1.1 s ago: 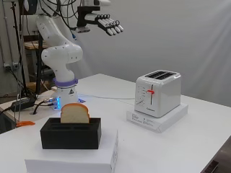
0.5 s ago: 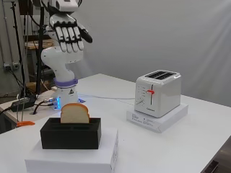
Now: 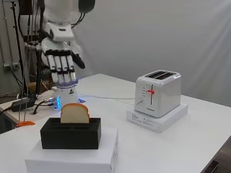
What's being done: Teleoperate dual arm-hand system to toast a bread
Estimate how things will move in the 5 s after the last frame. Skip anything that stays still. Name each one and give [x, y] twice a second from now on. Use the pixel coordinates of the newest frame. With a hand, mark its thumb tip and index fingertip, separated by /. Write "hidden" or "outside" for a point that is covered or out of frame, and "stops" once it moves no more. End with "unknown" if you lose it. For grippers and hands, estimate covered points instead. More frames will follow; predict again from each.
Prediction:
slice of bread: [75, 119] [75, 119] [72, 118] [86, 96] [133, 44] [154, 51] [164, 43] [164, 56] [164, 69] [164, 75] [164, 75]
five-fingered robot hand: [84, 68]/[75, 81] [79, 65]/[75, 76] [71, 90]/[70, 98] [80, 82]/[83, 87] [122, 36]/[131, 38] [146, 42]/[158, 45] [157, 35]/[169, 38] [163, 48]/[172, 47] [169, 61]/[175, 57] [168, 66]/[175, 62] [141, 79]/[160, 77]

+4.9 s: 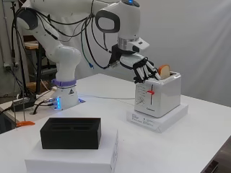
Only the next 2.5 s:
slice of bread: [164, 75] [164, 75] [164, 75] [164, 75] [164, 80] [164, 83]
red toaster lever: [151, 92] [151, 92] [151, 92] [151, 92] [150, 100] hidden
five-fingered robot hand: [141, 81]/[160, 79] [139, 73]/[162, 70] [145, 82]/[160, 87] [150, 90]/[157, 104] [150, 98]/[158, 119] [151, 88]/[161, 102]

